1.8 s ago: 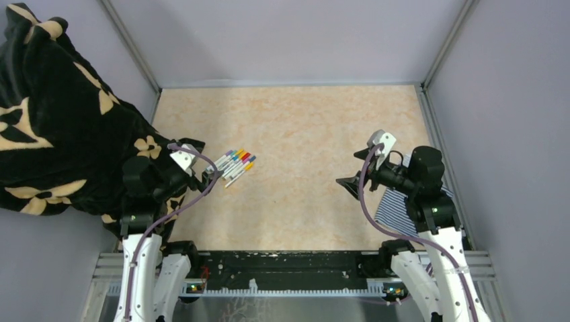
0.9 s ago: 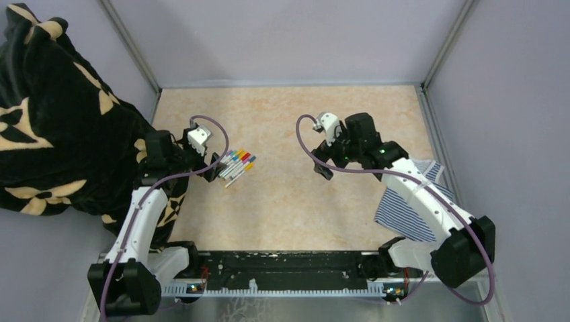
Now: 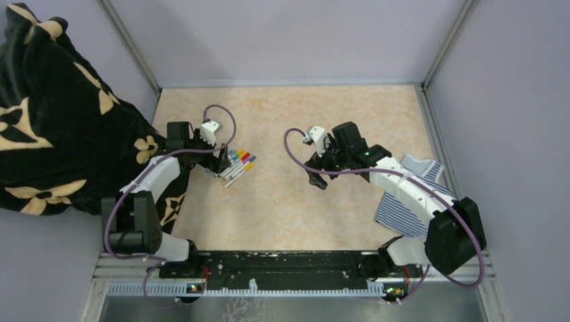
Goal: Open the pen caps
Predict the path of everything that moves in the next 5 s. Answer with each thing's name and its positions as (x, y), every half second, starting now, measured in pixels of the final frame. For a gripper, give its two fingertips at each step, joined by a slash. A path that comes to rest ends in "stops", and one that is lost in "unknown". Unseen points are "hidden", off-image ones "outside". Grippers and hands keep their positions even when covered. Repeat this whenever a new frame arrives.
white pen with yellow tip: (239, 176) (239, 176) (239, 176) (239, 176) (242, 179) (246, 183) (248, 186) (250, 189) stops
yellow pen cap: (249, 166) (249, 166) (249, 166) (249, 166) (253, 169) (257, 174) (260, 179) (262, 182) stops
white pen with lavender cap: (219, 161) (219, 161) (219, 161) (221, 162) (225, 163) (230, 164) (235, 165) (239, 168) stops
white pen with light blue cap: (224, 163) (224, 163) (224, 163) (224, 164) (228, 165) (233, 167) (239, 170) (242, 173) stops
white pen with yellow cap: (231, 161) (231, 161) (231, 161) (231, 161) (235, 163) (240, 166) (246, 169) (249, 172) stops
white pen with teal cap: (226, 166) (226, 166) (226, 166) (227, 167) (231, 169) (236, 172) (239, 175) (242, 177) stops
white pen with red cap: (235, 165) (235, 165) (235, 165) (236, 165) (239, 167) (244, 171) (248, 175) stops
white pen with magenta cap: (236, 169) (236, 169) (236, 169) (237, 169) (240, 171) (245, 175) (248, 179) stops
white pen with dark blue cap: (241, 167) (241, 167) (241, 167) (242, 168) (246, 171) (250, 174) (254, 178) (257, 181) stops
robot's left gripper: (214, 153)/(231, 164) (218, 156)/(234, 165) (220, 156)/(236, 165) (222, 159)/(237, 167) (227, 161)/(240, 169) (234, 162)/(246, 172) (239, 164)/(250, 175) (243, 167)/(253, 179) (236, 156)/(248, 172) (237, 184)/(245, 203) (239, 190)/(245, 204)
robot's right gripper: (310, 182)/(324, 162) (309, 182)/(322, 162) (307, 183)/(320, 163) (306, 185)/(319, 165) (305, 186)/(318, 167) (305, 186)/(318, 167) (305, 187)/(317, 167) (298, 187)/(308, 164) (299, 197)/(307, 172) stops

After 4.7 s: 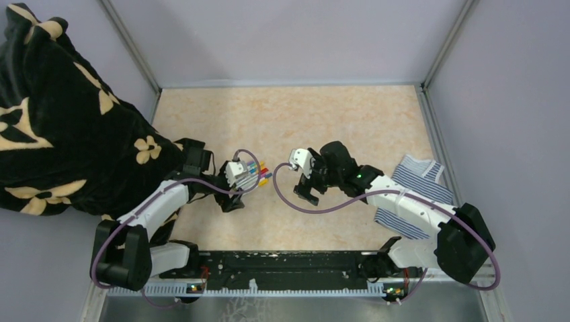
white pen with yellow tip: (250, 190) (250, 190) (250, 190) (252, 192) (256, 194) (255, 197) (254, 196) (261, 185) (267, 173) (268, 167) (268, 166)
yellow pen cap: (263, 182) (263, 182) (263, 183) (266, 185) (270, 189) (269, 192) (269, 190) (276, 180) (282, 168) (285, 163) (285, 163)
robot's left gripper: (237, 187)/(244, 206) (241, 192)/(246, 204) (242, 195)/(246, 203) (247, 196)/(249, 200) (251, 197)/(252, 198) (248, 200)/(249, 201) (250, 198)/(250, 199) (255, 189)/(255, 190) (259, 175)/(259, 177) (264, 168)/(264, 169) (264, 169)/(265, 170)
robot's right gripper: (299, 195)/(308, 170) (300, 196)/(308, 170) (300, 196)/(308, 171) (299, 196)/(307, 171) (299, 197)/(306, 171) (298, 197)/(306, 172) (298, 199)/(305, 173) (298, 196)/(306, 172) (291, 175)/(300, 155) (282, 167)/(291, 153) (281, 168)/(287, 160)

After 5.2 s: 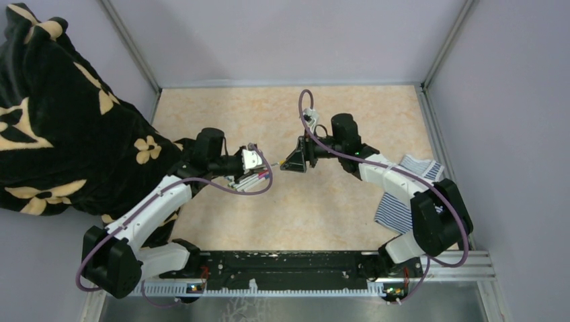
yellow pen cap: (285, 163) (285, 163) (285, 163) (285, 163) (287, 164) (288, 162) (291, 167) (292, 166) (293, 166) (297, 160) (303, 153)
robot's right gripper: (281, 166)/(286, 159) (282, 162)/(284, 159) (283, 161)/(283, 160) (283, 162)/(284, 161) (285, 162)/(285, 161) (286, 160)/(287, 159) (289, 164)/(290, 163) (291, 161)/(292, 160) (292, 161)/(292, 160) (296, 160)/(297, 159) (306, 147)/(307, 146)

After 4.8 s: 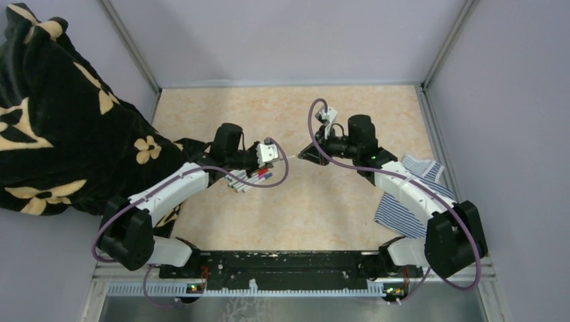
white pen with yellow tip: (281, 159) (265, 159) (253, 144) (232, 132) stops
yellow pen cap: (301, 156) (307, 149) (308, 146) hidden hidden hidden hidden hidden hidden hidden hidden
robot's left gripper: (272, 164)/(272, 164) (260, 165)/(260, 165) (251, 151)/(251, 151) (229, 134)/(229, 134) (229, 138)/(229, 138) (228, 138)/(231, 137) (228, 138)/(233, 137) (227, 137)/(237, 137) (217, 137)/(237, 136) (208, 139)/(228, 143) (220, 159)/(234, 169)
robot's right gripper: (300, 153)/(301, 152) (306, 146)/(307, 145) (308, 143)/(309, 142) (308, 141)/(309, 140) (308, 140)/(309, 139) (308, 140)/(309, 139) (308, 140)/(309, 140) (308, 140)/(309, 139) (313, 138)/(314, 137) (341, 124)/(342, 124) (344, 118)/(346, 118)

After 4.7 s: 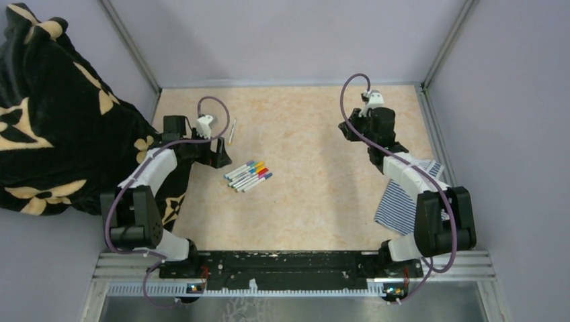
robot's left gripper: (214, 154)/(231, 161) (221, 158)/(234, 169) (223, 158)/(236, 170) (224, 159)/(236, 171) (224, 159)/(236, 171) (225, 160)/(236, 172) (224, 162)/(236, 172) (233, 167)/(246, 178) (233, 168)/(246, 179) (236, 171)/(248, 182) (242, 177)/(253, 188)
robot's right gripper: (342, 125)/(344, 124) (350, 117)/(351, 117) (358, 121)/(360, 121) (361, 121)/(362, 122) (362, 124)/(364, 125) (360, 125)/(366, 128) (358, 117)/(372, 122) (342, 119)/(358, 119) (308, 173)/(319, 158) (305, 183)/(312, 166) (305, 182)/(313, 164)

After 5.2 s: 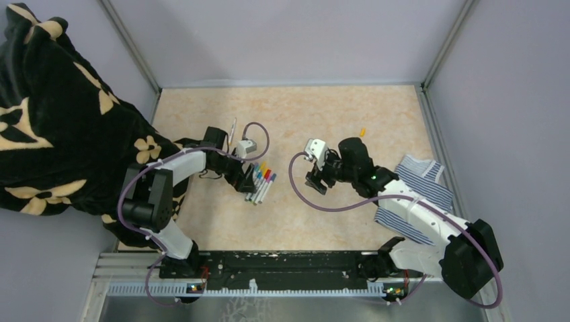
white pen with red cap: (261, 186) (269, 189) stops
white pen with magenta cap: (263, 189) (271, 193) stops
white pen with dark blue cap: (268, 189) (276, 192) stops
robot's left gripper: (246, 179)/(256, 191) (256, 182)/(265, 193) (256, 180)/(267, 192) (252, 174)/(262, 183) (252, 174)/(259, 181) (252, 170)/(261, 177) (252, 168)/(261, 176) (252, 165)/(260, 172) (251, 165)/(259, 173) (246, 167)/(254, 175) (246, 169)/(248, 172)
robot's right gripper: (306, 182)/(313, 164) (306, 180)/(314, 162) (306, 178)/(314, 160) (307, 176)/(318, 158) (299, 124)/(320, 108) (297, 113)/(322, 103) (297, 113)/(323, 102) (297, 112)/(323, 101) (298, 111)/(324, 100) (298, 110)/(324, 98) (305, 120)/(331, 110)

